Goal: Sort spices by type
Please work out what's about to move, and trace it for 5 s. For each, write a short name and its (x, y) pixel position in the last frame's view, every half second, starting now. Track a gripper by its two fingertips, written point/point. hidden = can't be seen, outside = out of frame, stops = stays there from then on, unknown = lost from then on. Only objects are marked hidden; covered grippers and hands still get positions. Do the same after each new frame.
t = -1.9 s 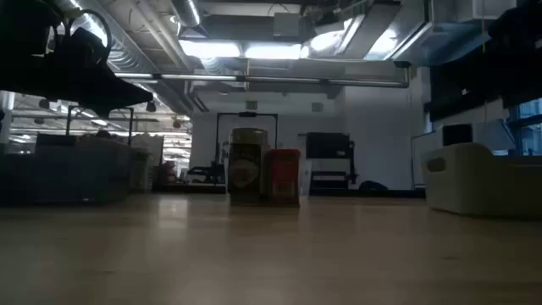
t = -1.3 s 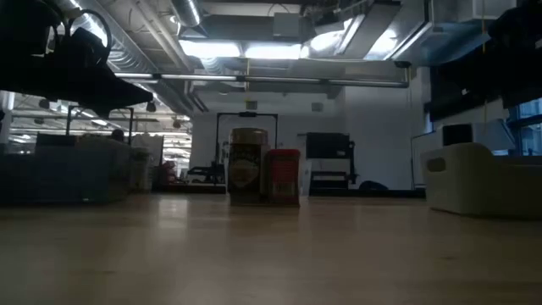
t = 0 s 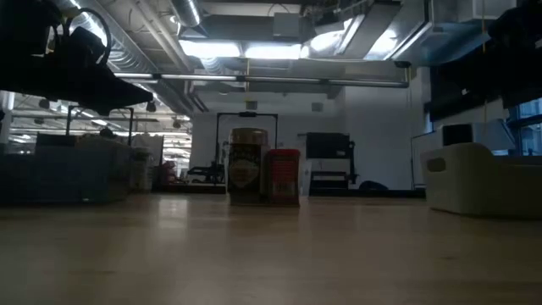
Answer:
robot's left gripper: (151, 98)/(151, 98) (152, 68)/(152, 68) (150, 47)/(150, 46) (158, 62)/(158, 62) stops
robot's right gripper: (441, 71)/(440, 72) (432, 54)/(431, 56) (419, 44)/(418, 45) (368, 44)/(368, 45) (318, 74)/(320, 83) (309, 100)/(314, 106) (287, 124)/(289, 133) (274, 149)/(279, 153) (277, 160)/(284, 160) (267, 177)/(274, 175) (271, 162)/(277, 162)

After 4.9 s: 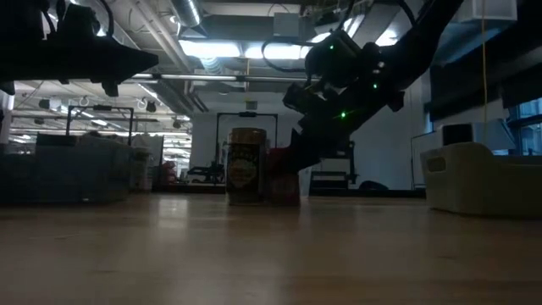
red spice tin: (283, 176) (292, 152) (302, 129) (293, 114) (287, 130) (283, 147) (286, 160) (289, 170) (291, 175) stops
robot's left gripper: (157, 60)/(157, 59) (157, 61)/(157, 61) (157, 61)/(157, 61) (158, 62)/(158, 62) (157, 61)/(157, 61) (157, 61)/(157, 61) (157, 60)/(157, 60) (157, 60)/(157, 60) (158, 61)/(157, 61) (158, 64)/(158, 61) (185, 72)/(186, 62)
robot's right gripper: (270, 173)/(276, 171) (290, 135)/(295, 135) (290, 125)/(294, 125) (284, 108)/(289, 110) (277, 128)/(283, 127) (275, 146)/(279, 144) (280, 161)/(285, 158) (280, 160)/(284, 158) (280, 160)/(285, 157) (281, 121)/(284, 122) (301, 106)/(293, 115)

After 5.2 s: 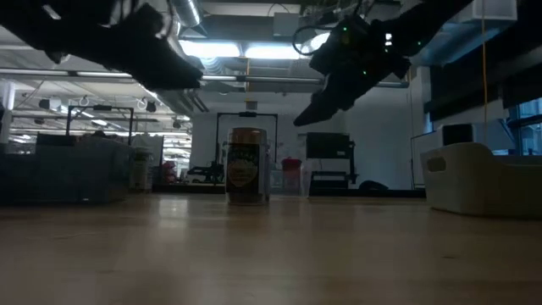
white-label glass spice jar: (258, 170) (258, 170) (258, 170) (258, 170) (258, 170) (258, 170) (258, 170) (290, 125) (373, 75) (435, 99) (472, 126)
robot's left gripper: (201, 85)/(203, 77) (212, 112)/(216, 107) (217, 135)/(221, 133) (217, 148)/(221, 148) (217, 147)/(218, 148) (205, 132)/(207, 129) (202, 135)/(203, 132) stops
robot's right gripper: (302, 115)/(296, 124) (285, 135)/(284, 139) (273, 150)/(277, 152) (258, 148)/(263, 149) (250, 141)/(257, 143) (247, 140)/(254, 145) (249, 141)/(253, 145) (279, 95)/(283, 101) (358, 42)/(356, 56) (412, 63)/(410, 76) (440, 106)/(440, 113)

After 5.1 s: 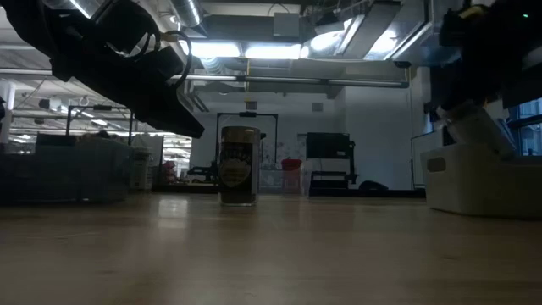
white-label glass spice jar: (478, 132) (499, 142) (504, 165) (502, 167) (508, 168) (514, 169) stops
robot's left gripper: (201, 135)/(203, 132) (201, 135)/(203, 131) (201, 135)/(203, 131) (202, 134)/(204, 130) (202, 134)/(204, 131) (204, 131)/(206, 128) (203, 118)/(205, 117) (182, 119)/(187, 122) (156, 111)/(166, 116) (140, 134)/(153, 139) (140, 146)/(154, 150)
robot's right gripper: (445, 109)/(446, 116) (466, 116)/(475, 121) (467, 141)/(478, 144) (467, 141)/(478, 143) (465, 134)/(478, 138) (427, 73)/(436, 86) (370, 96)/(377, 103) (329, 122)/(335, 124) (326, 134)/(332, 135) stops

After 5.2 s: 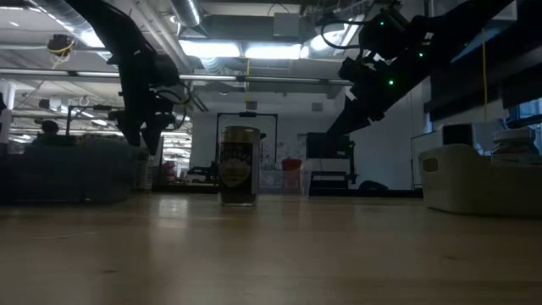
white-label glass spice jar: (141, 170) (142, 170) (162, 146) (189, 118) (245, 85) (294, 90) (323, 152) (321, 167) stops
robot's left gripper: (139, 152)/(153, 156) (142, 156)/(151, 159) (152, 142)/(160, 144) (189, 103)/(195, 102) (238, 63)/(242, 55) (292, 62)/(297, 51) (319, 122)/(325, 118) (318, 138)/(326, 134) (280, 70)/(285, 56) (210, 77)/(212, 60) (201, 93)/(200, 80)
robot's right gripper: (327, 135)/(332, 136) (327, 135)/(332, 136) (328, 137)/(333, 137) (322, 121)/(323, 127) (332, 68)/(329, 81) (383, 61)/(375, 77) (394, 99)/(387, 109) (393, 100)/(385, 110) (384, 90)/(378, 103) (338, 76)/(332, 100) (320, 130)/(313, 138)

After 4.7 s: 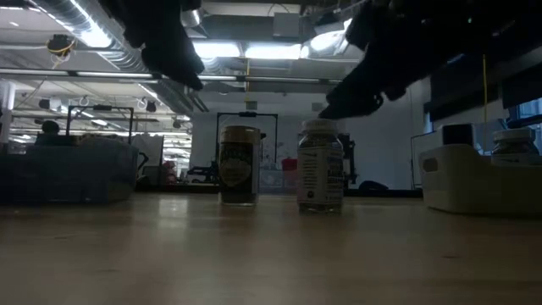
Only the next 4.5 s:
white-label glass spice jar: (320, 167) (320, 167) (321, 165) (363, 114) (408, 120) (452, 144) (459, 162) (461, 167) stops
robot's left gripper: (202, 87)/(202, 72) (201, 93)/(201, 79) (203, 92)/(202, 78) (203, 91)/(203, 77) (203, 91)/(203, 77) (205, 92)/(205, 78) (208, 90)/(209, 77) (209, 89)/(209, 77) (207, 90)/(207, 78) (201, 96)/(199, 86)
robot's right gripper: (327, 100)/(321, 118) (313, 140)/(305, 143) (307, 137)/(302, 138) (343, 79)/(339, 88) (413, 73)/(412, 83) (425, 117)/(430, 123) (425, 148)/(431, 149) (427, 132)/(433, 134) (389, 73)/(390, 86) (365, 64)/(372, 75)

